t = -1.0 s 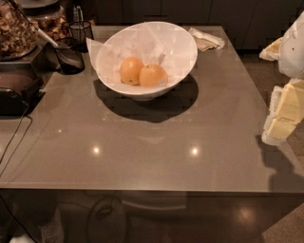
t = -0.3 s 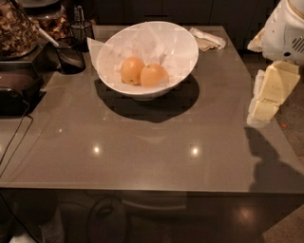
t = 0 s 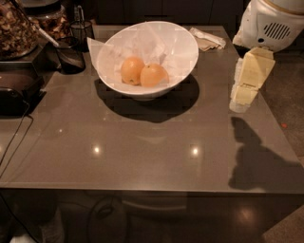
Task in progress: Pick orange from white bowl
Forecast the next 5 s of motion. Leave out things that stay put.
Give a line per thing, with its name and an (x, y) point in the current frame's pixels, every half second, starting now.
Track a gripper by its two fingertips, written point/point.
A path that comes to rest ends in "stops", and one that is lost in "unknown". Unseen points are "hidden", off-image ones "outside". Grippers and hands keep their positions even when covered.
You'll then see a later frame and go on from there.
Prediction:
robot gripper: (237, 110)/(235, 41) (231, 105)/(230, 37) (209, 90)/(211, 31) (185, 76)/(192, 26) (176, 73)/(187, 27) (166, 70)/(181, 29) (156, 68)/(174, 33) (147, 70)/(166, 42) (140, 74)/(161, 50) (137, 80)/(159, 57) (139, 83)/(158, 62)

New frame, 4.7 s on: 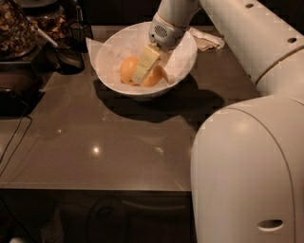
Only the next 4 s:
orange: (153, 77) (153, 77) (153, 77) (154, 76) (156, 73) (161, 69) (161, 65) (159, 62) (160, 60)
robot gripper: (136, 82)/(158, 60) (140, 83)/(158, 63) (144, 84)/(159, 67) (147, 85)/(159, 69) (149, 83)/(161, 67) (154, 79)/(165, 63) (156, 75)/(166, 58) (153, 74)/(164, 56) (155, 72)/(165, 53)

